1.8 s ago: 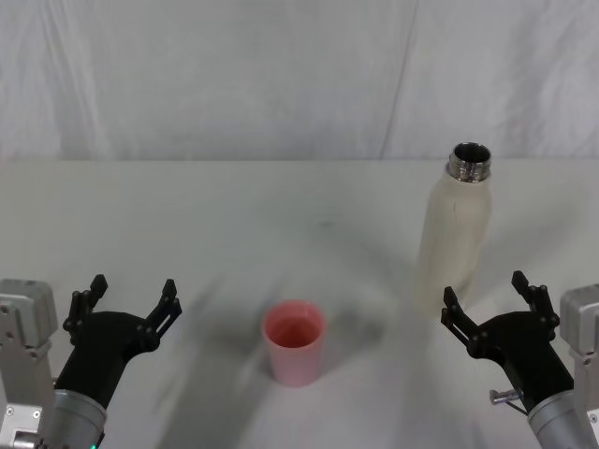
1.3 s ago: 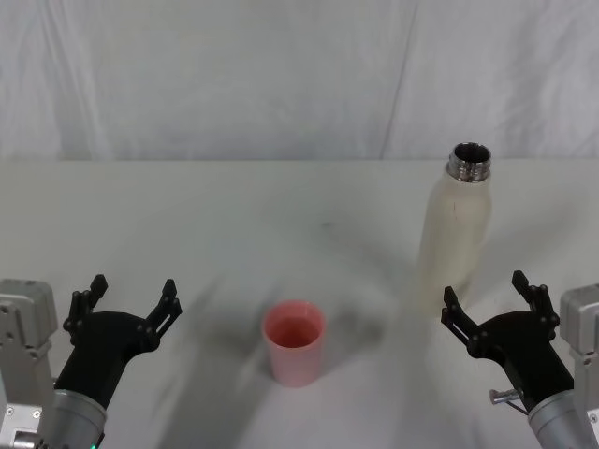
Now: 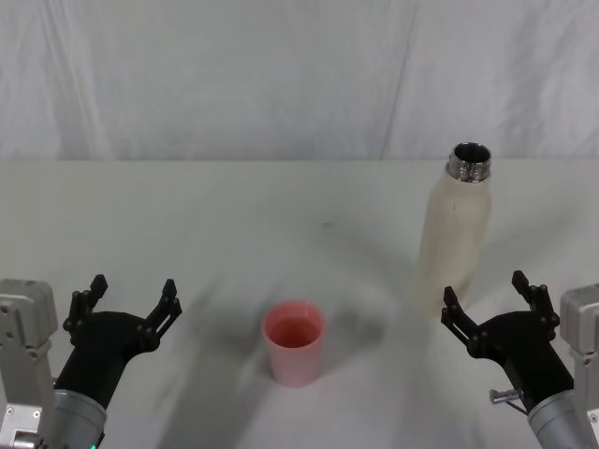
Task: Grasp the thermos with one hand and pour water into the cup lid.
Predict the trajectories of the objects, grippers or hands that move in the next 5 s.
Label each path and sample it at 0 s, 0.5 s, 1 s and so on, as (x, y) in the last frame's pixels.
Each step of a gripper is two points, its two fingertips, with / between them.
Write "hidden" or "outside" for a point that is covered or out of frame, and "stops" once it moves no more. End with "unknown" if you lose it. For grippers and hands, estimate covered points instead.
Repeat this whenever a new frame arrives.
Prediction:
robot's right gripper: (449, 285)/(513, 273) (449, 285)/(513, 273) (448, 284)/(512, 270) (451, 273)/(512, 260) (446, 261)/(504, 248) (436, 257)/(492, 243) (429, 259)/(483, 246) (428, 256)/(482, 245) (427, 248)/(480, 237) (421, 243)/(474, 232) (416, 241)/(468, 230)

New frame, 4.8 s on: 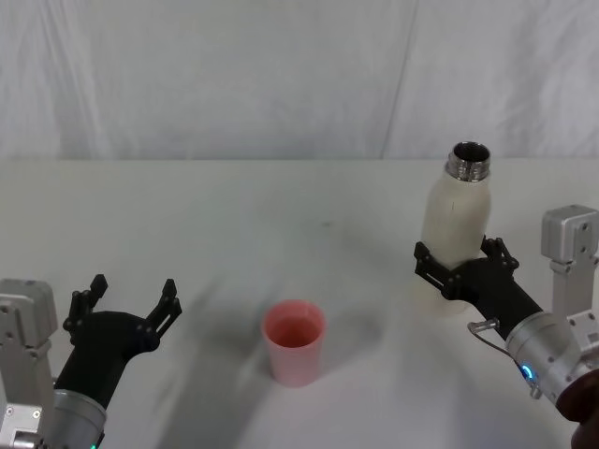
cream thermos bottle: (453, 231) (452, 231) (452, 231) (452, 229) (450, 225) (446, 225) (439, 232) (427, 240) (425, 253) (416, 259) (408, 265)
robot's right gripper: (418, 242)/(471, 230) (414, 239)/(466, 228) (414, 239)/(465, 228) (415, 239)/(465, 228) (414, 235)/(468, 213) (414, 241)/(469, 208) (413, 248)/(465, 208) (408, 257)/(453, 211) (404, 265)/(442, 218) (397, 269)/(431, 222) (390, 275)/(417, 228)

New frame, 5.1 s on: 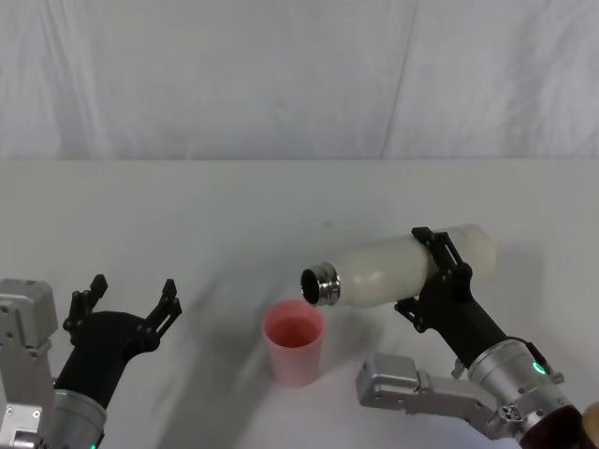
cream thermos bottle: (406, 267) (403, 265) (402, 262) (402, 260) (402, 257) stops
robot's right gripper: (390, 276)/(415, 229) (388, 274)/(411, 227) (388, 271)/(409, 224) (391, 269)/(411, 223) (390, 265)/(409, 219) stops

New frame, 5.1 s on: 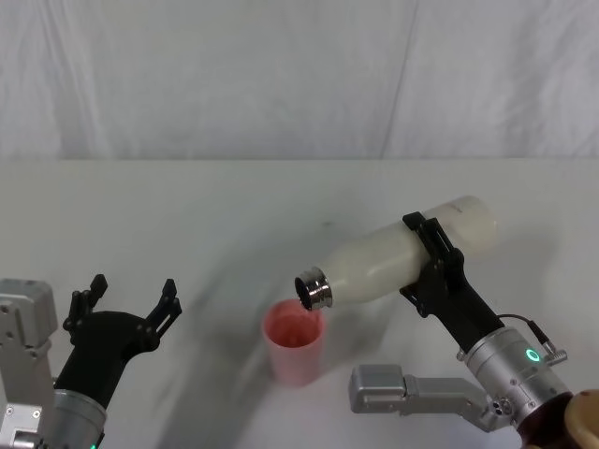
cream thermos bottle: (402, 253) (402, 253) (403, 254) (403, 254) (403, 254) (403, 254) (402, 256) (400, 259) (400, 257) (407, 245) (423, 230)
robot's right gripper: (392, 260)/(407, 215) (392, 260)/(407, 216) (392, 262)/(406, 217) (393, 262)/(407, 217) (393, 262)/(407, 217) (393, 262)/(407, 217) (392, 264)/(406, 219) (390, 267)/(404, 222) (386, 267)/(406, 219) (387, 259)/(424, 210) (396, 245)/(447, 203)

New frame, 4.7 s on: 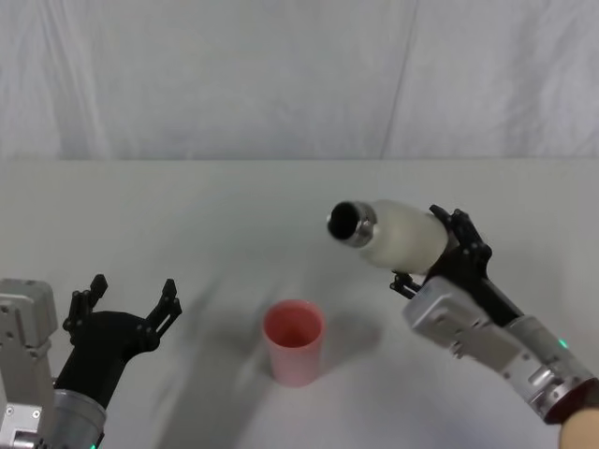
cream thermos bottle: (410, 239) (432, 224) (454, 211) (459, 220) (463, 229) (464, 232) (462, 231) (461, 230) (460, 229) (459, 233) (458, 235)
robot's right gripper: (389, 254)/(432, 207) (403, 239)/(456, 202) (416, 227)/(471, 200) (425, 228)/(479, 207) (426, 238)/(478, 222) (424, 243)/(475, 229) (424, 239)/(475, 226) (422, 236)/(473, 223) (422, 238)/(472, 226) (422, 241)/(472, 229) (420, 244)/(470, 232)

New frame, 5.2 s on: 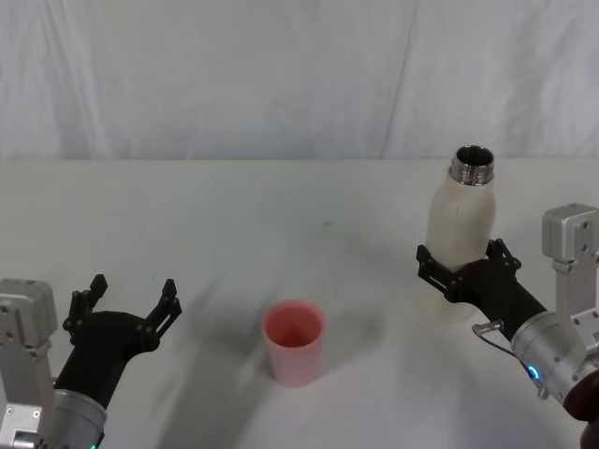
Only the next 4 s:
robot's right gripper: (420, 244)/(470, 232) (420, 245)/(472, 231) (422, 244)/(474, 231) (423, 252)/(475, 236) (429, 262)/(482, 246) (441, 269)/(495, 254) (442, 278)/(498, 263) (452, 280)/(511, 263) (437, 294)/(496, 275)

